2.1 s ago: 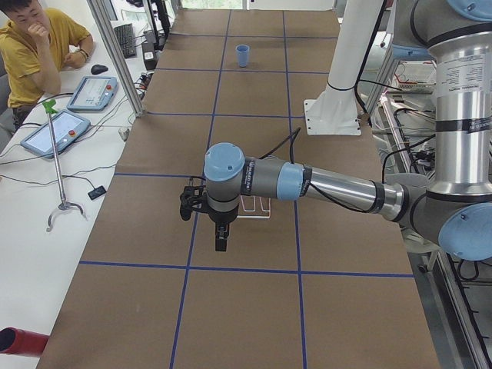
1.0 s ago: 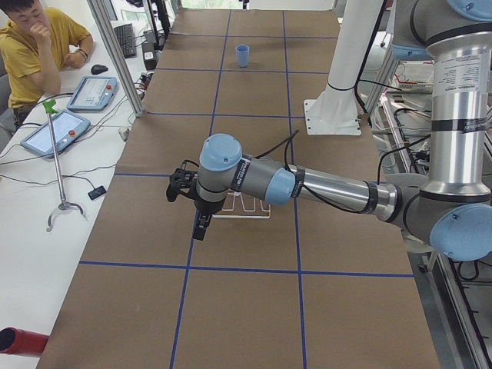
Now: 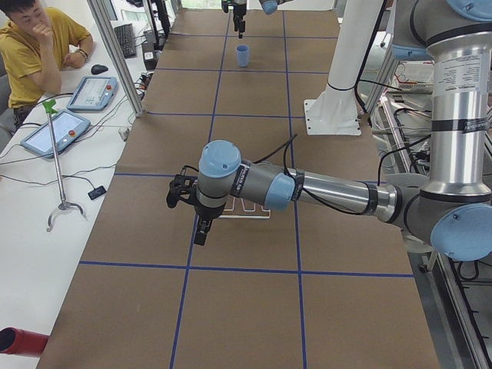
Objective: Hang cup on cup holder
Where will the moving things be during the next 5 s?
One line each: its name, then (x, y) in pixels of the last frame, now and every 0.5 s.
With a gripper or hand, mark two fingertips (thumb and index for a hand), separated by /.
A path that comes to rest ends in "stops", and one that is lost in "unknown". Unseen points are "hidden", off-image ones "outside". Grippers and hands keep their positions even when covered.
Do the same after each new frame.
light blue cup: (243, 55) (243, 55) (243, 55) (239, 51) (233, 45) (227, 39) (239, 32) (255, 31) (269, 30) (275, 31) (280, 32)
robot's left gripper: (200, 241)/(208, 215) (200, 241)/(208, 215) (201, 242)/(209, 216) (196, 237)/(205, 211) (180, 209)/(196, 187) (183, 164)/(198, 145) (205, 113)/(214, 92) (238, 74)/(240, 50) (261, 57)/(260, 34) (273, 53)/(270, 30) (276, 52)/(273, 30)
robot's right gripper: (240, 40)/(235, 34) (242, 50)/(237, 44) (241, 51)/(240, 50) (239, 46)/(238, 45) (230, 41)/(229, 41) (228, 35)/(227, 36) (237, 30)/(237, 30) (251, 31)/(251, 32) (266, 39)/(266, 40) (271, 40)/(271, 41) (275, 42)/(274, 43)

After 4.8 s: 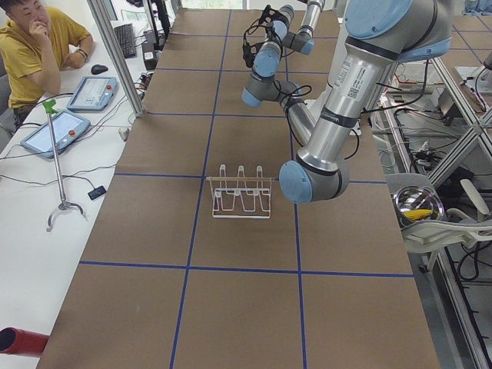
light blue cup: (278, 31) (282, 33) (282, 33) (279, 32) (271, 32) (264, 32) hidden hidden hidden (206, 111) (211, 129)
hand on the left: (31, 28)/(37, 21) (31, 28)/(37, 19) (32, 28)/(38, 19) (34, 28)/(40, 19) (38, 28)/(43, 20) (43, 29)/(47, 21) (61, 40)/(66, 36) (85, 55)/(93, 57) (98, 64)/(107, 68) stops
robot's left gripper: (275, 53)/(272, 30) (276, 52)/(273, 30) (277, 49)/(275, 31) (277, 47)/(276, 31) (275, 46)/(274, 30) (261, 45)/(260, 28) (247, 57)/(247, 39) (230, 66)/(231, 48) (213, 77)/(216, 60) (203, 100)/(208, 86) (207, 137)/(214, 126)
robot's right gripper: (272, 41)/(272, 41) (276, 44)/(276, 44) (277, 43)/(276, 44) (277, 41)/(276, 44) (282, 29)/(273, 45) (272, 32)/(264, 45) (250, 38)/(246, 44) (238, 28)/(238, 29) (239, 23)/(239, 19) (242, 19)/(241, 13) (247, 14)/(245, 7)

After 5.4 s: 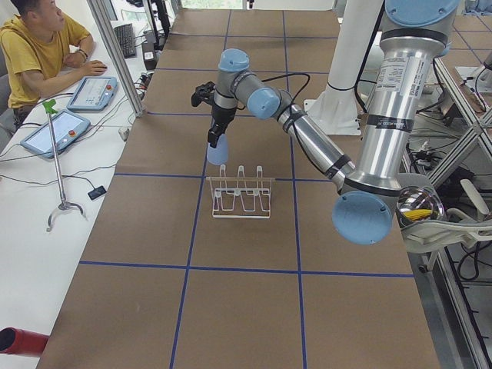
light blue cup: (218, 151) (219, 156) (221, 161) (222, 167) (222, 172) (223, 177) stops
robot's left gripper: (213, 147)/(221, 136) (216, 153)/(223, 143) (217, 160)/(224, 149) (215, 167)/(222, 157) (216, 173)/(223, 163) (216, 175)/(224, 164) (211, 173)/(222, 159) (193, 181)/(207, 166) (174, 223)/(191, 203) (190, 257)/(203, 231) (204, 265)/(215, 237)

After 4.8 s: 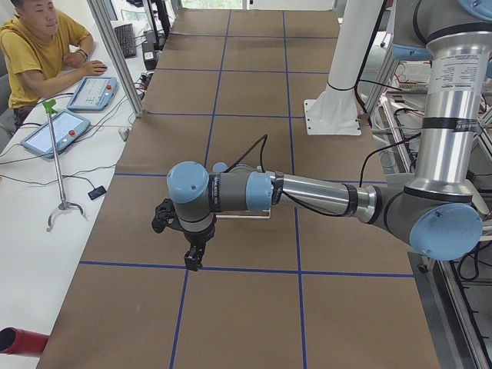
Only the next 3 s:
robot's left gripper: (199, 265)/(210, 237) (211, 264)/(222, 236) (217, 266)/(228, 238) stops

